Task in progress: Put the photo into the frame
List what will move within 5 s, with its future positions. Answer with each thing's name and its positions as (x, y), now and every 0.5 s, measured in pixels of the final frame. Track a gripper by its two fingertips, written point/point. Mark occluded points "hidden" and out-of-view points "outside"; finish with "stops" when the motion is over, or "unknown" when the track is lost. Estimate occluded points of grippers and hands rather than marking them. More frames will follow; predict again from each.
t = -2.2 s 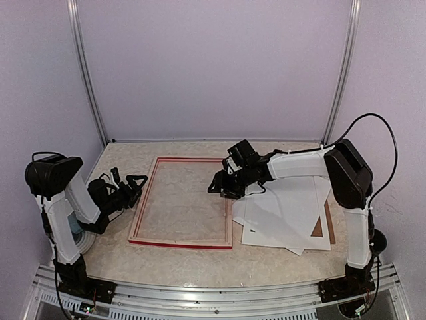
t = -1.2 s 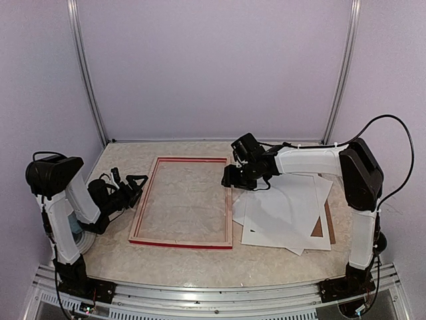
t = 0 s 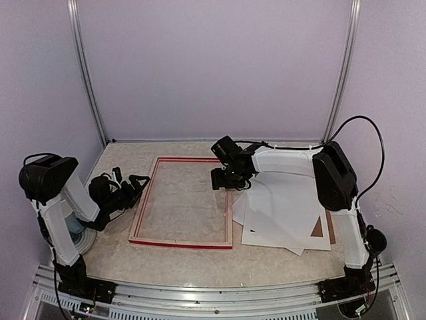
robot's left gripper: (141, 192)/(148, 179) (140, 192)/(150, 179) (140, 192)/(150, 179) (140, 192)/(150, 179) (141, 191)/(152, 178) (141, 190)/(152, 178) (141, 190)/(152, 178) (137, 193)/(149, 180) (145, 192)/(152, 179) (152, 192)/(154, 182) (156, 194)/(157, 186)
robot's right gripper: (214, 186)/(231, 185) (210, 189)/(231, 185) (217, 193)/(238, 187) (220, 194)/(241, 188) (219, 193)/(235, 192) (223, 193)/(231, 193) (227, 192)/(231, 192) (229, 191)/(233, 191) stops

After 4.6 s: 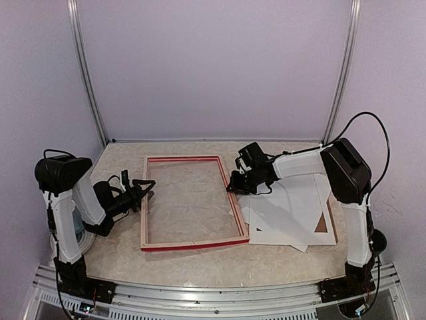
red wooden picture frame: (189, 203) (190, 202) (191, 201) (191, 201) (192, 199) (192, 199) (192, 199) (191, 195) (190, 190) (192, 187) (193, 186)
robot's left gripper: (153, 193)/(154, 183) (157, 195)/(158, 187) (159, 194)/(159, 189) (160, 192)/(160, 187) (161, 191)/(161, 186) (161, 191)/(162, 186) (161, 191)/(161, 185) (161, 188)/(161, 180) (161, 185)/(160, 174) (147, 183)/(146, 170) (153, 187)/(154, 175)

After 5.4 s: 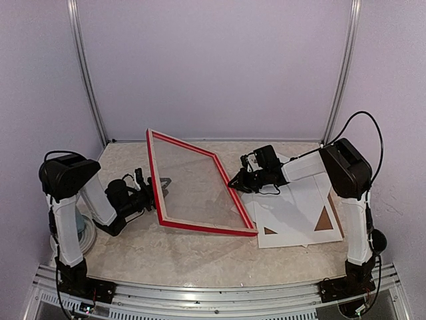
robot's left gripper: (167, 191)/(170, 180) (183, 191)/(186, 181) (191, 195)/(195, 185) (195, 195)/(199, 186) (195, 195)/(200, 186) (193, 195)/(198, 186) (184, 194)/(190, 184) (162, 198)/(170, 184) (149, 202)/(158, 187) (151, 195)/(158, 180) (150, 191)/(156, 175)

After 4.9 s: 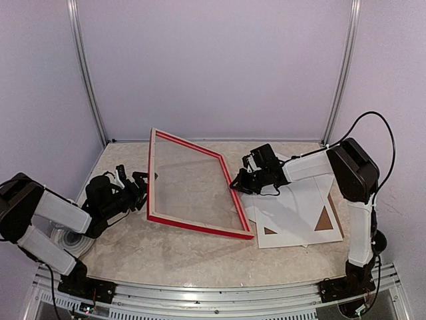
robot's left gripper: (150, 191)/(156, 175) (148, 192)/(154, 176) (134, 164)/(139, 148) (150, 163)/(160, 152) (152, 167)/(159, 161) (149, 168)/(152, 164) (148, 168)/(152, 164) (148, 165)/(151, 161) (149, 162)/(153, 157) (148, 157)/(152, 151) (145, 159)/(150, 153)
robot's right gripper: (231, 186)/(233, 188) (230, 190)/(233, 191) (230, 190)/(233, 191) (230, 190)/(233, 191) (230, 189)/(233, 191) (230, 186)/(234, 189) (230, 182)/(236, 186) (224, 182)/(231, 185) (223, 190)/(228, 191) stops

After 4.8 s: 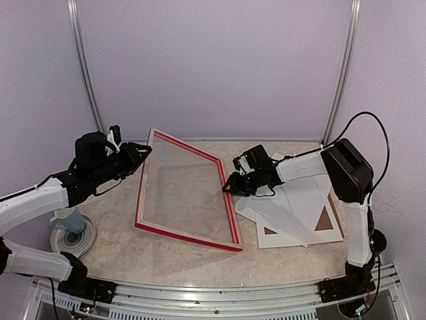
red wooden picture frame: (186, 191) (187, 192) (187, 193) (187, 194) (187, 195) (188, 195) (188, 196) (188, 197) stops
robot's left gripper: (146, 154)/(150, 148) (146, 175)/(151, 169) (135, 182)/(145, 172) (128, 186)/(142, 174) (130, 194)/(145, 183) (130, 199)/(143, 189) (132, 189)/(143, 182) (134, 187)/(142, 182) (137, 185)/(140, 183) (140, 186)/(141, 185) (142, 183)/(143, 181)
robot's right gripper: (223, 190)/(230, 192) (225, 190)/(233, 193) (227, 179)/(240, 182) (226, 184)/(242, 186) (225, 183)/(240, 183) (224, 188)/(239, 188) stops

